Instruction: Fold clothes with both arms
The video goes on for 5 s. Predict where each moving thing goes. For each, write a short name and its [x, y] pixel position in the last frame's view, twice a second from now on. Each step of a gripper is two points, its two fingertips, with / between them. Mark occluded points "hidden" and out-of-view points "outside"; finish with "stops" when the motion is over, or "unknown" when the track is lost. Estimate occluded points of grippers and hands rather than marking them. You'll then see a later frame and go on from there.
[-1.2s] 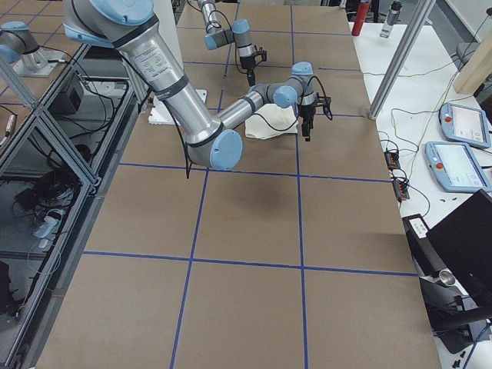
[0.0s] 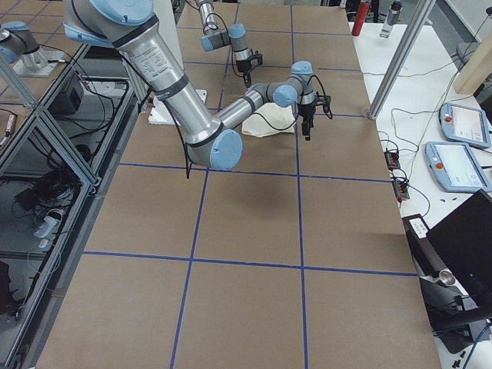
robot's left gripper: [251, 95]/[251, 95] [251, 89]/[250, 92] [251, 85]/[250, 90] [253, 90]/[252, 96] [253, 93]/[253, 100] [253, 94]/[253, 101] [258, 86]/[257, 93] [270, 59]/[267, 66] [284, 29]/[279, 38] [284, 5]/[278, 13] outside/[270, 5]
robot's right gripper: [311, 128]/[308, 140] [311, 128]/[308, 140] [311, 128]/[308, 140] [311, 128]/[308, 140] [311, 128]/[308, 140] [310, 128]/[307, 140] [309, 125]/[307, 137] [311, 134]/[312, 149] [303, 174]/[311, 194] [263, 221]/[268, 246] [240, 227]/[239, 254]

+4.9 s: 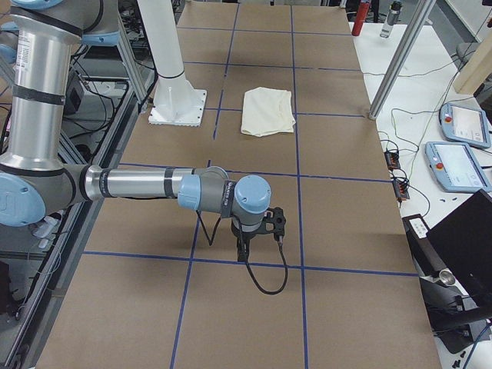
robot's left gripper: outside/[272, 7] outside outside outside/[261, 1] outside/[256, 0] outside stops
robot's right gripper: [242, 228]/[241, 255] [244, 223]/[243, 251] [245, 221]/[245, 248] [246, 224]/[246, 252] [249, 224]/[248, 251] [251, 223]/[251, 250] stops

